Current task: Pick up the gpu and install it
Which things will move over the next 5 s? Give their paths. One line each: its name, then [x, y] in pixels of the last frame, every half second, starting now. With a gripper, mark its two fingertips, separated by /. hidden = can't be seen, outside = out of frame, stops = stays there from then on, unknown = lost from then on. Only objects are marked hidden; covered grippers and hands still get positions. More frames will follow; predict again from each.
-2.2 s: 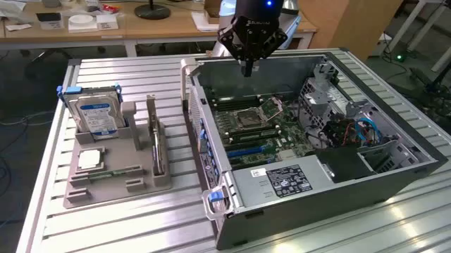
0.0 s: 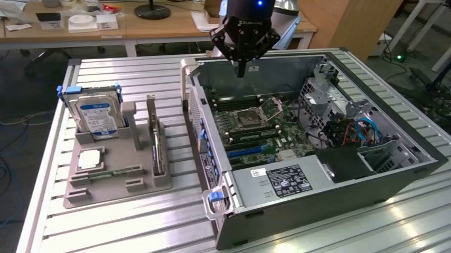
gripper: [239, 75]/[239, 75] [236, 75]/[236, 75] [234, 76]/[234, 76] [232, 76]/[232, 76] [230, 76]/[230, 76] [228, 76]/[228, 76] [227, 76]/[227, 76] [225, 77]/[225, 77] [222, 77]/[222, 77] [218, 77]/[218, 77] [215, 78]/[214, 78]

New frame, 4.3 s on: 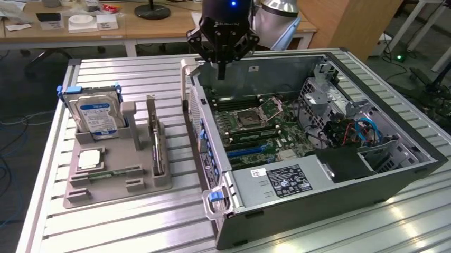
gripper: [219, 77]/[219, 77] [216, 77]/[216, 77] [212, 78]/[212, 78] [209, 78]/[209, 78] [205, 79]/[205, 79] [202, 79]/[202, 79] [199, 79]/[198, 79] [195, 80]/[195, 80] [192, 80]/[192, 80] [188, 81]/[187, 81] [183, 81]/[183, 81]

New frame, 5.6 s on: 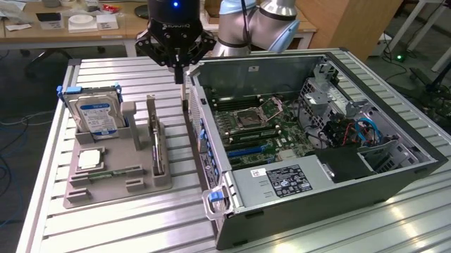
gripper: [179, 81]/[179, 81] [175, 82]/[175, 82] [171, 82]/[171, 82] [166, 83]/[166, 83] [162, 83]/[162, 83] [155, 84]/[155, 84] [150, 85]/[150, 85] [144, 85]/[144, 85] [140, 86]/[139, 86] stops

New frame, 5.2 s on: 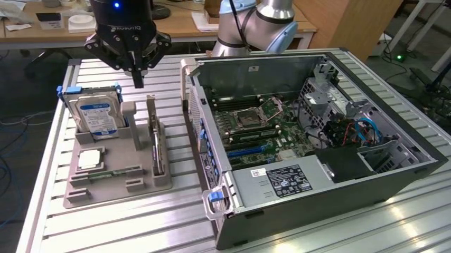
gripper: [139, 86]/[139, 86] [141, 86]/[137, 86] [147, 85]/[132, 86] [152, 84]/[126, 86] [154, 84]/[122, 87] [154, 87]/[122, 89] [155, 88]/[123, 91] [155, 90]/[123, 93] [155, 93]/[124, 95] [156, 96]/[125, 99] [156, 98]/[125, 101]

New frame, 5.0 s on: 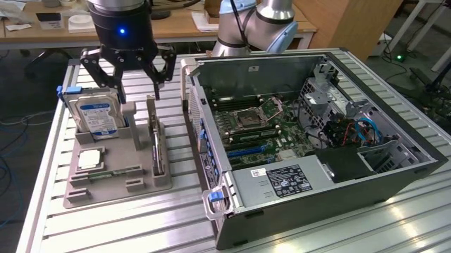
gripper: [156, 98]/[125, 101] [157, 100]/[127, 103] [158, 101]/[128, 104] [159, 102]/[129, 106] [159, 104]/[129, 107] [159, 105]/[130, 109] [159, 108]/[130, 111] [160, 111]/[131, 115] [160, 113]/[131, 117] [161, 117]/[132, 121] [161, 120]/[133, 124]

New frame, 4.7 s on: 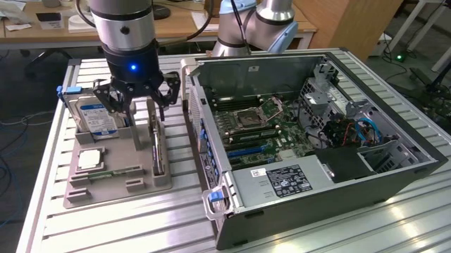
gripper: [161, 118]/[132, 122] [162, 121]/[134, 125] [163, 122]/[136, 126] [165, 124]/[137, 128] [165, 125]/[138, 129] [165, 126]/[138, 130] [166, 127]/[139, 131] [166, 128]/[139, 132] [166, 129]/[139, 133] [166, 131]/[139, 135] [166, 133]/[140, 137]

